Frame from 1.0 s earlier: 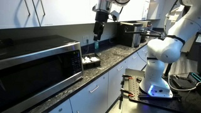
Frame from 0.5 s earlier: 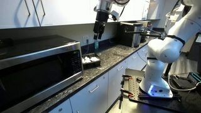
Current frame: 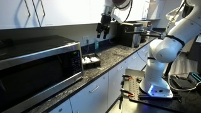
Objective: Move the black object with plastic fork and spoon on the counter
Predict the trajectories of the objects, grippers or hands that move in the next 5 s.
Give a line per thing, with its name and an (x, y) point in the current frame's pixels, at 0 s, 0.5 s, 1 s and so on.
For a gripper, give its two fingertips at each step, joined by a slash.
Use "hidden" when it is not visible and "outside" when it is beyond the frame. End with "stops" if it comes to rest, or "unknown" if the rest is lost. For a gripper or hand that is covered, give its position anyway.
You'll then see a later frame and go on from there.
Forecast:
black tray of plastic cutlery: (89, 61) (89, 61) (89, 61) (89, 61) (89, 61) (89, 61) (89, 61) (89, 61) (89, 61) (92, 59) (96, 59)
gripper: (104, 39)/(98, 38) (108, 43)/(102, 42) (107, 50)/(100, 49) (108, 53)/(101, 53) (108, 53)/(101, 53) (106, 53)/(99, 52) (106, 58)/(99, 57) (104, 60)/(98, 59) (101, 59)/(99, 59) (104, 56)/(103, 56) (109, 57)/(108, 57)

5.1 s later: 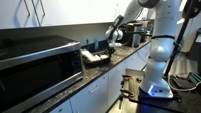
black tray of plastic cutlery: (98, 59) (99, 59) (101, 59) (102, 58) (102, 57) (102, 56) stops
gripper: (110, 56)/(109, 57) (115, 54)/(114, 55) (115, 54)/(114, 55) (114, 54)/(113, 54) (113, 54)/(112, 54) (113, 51)/(113, 51) (113, 51)/(112, 51) (113, 50)/(113, 51) (114, 49)/(111, 50) (114, 46)/(109, 48) (113, 48)/(107, 50)

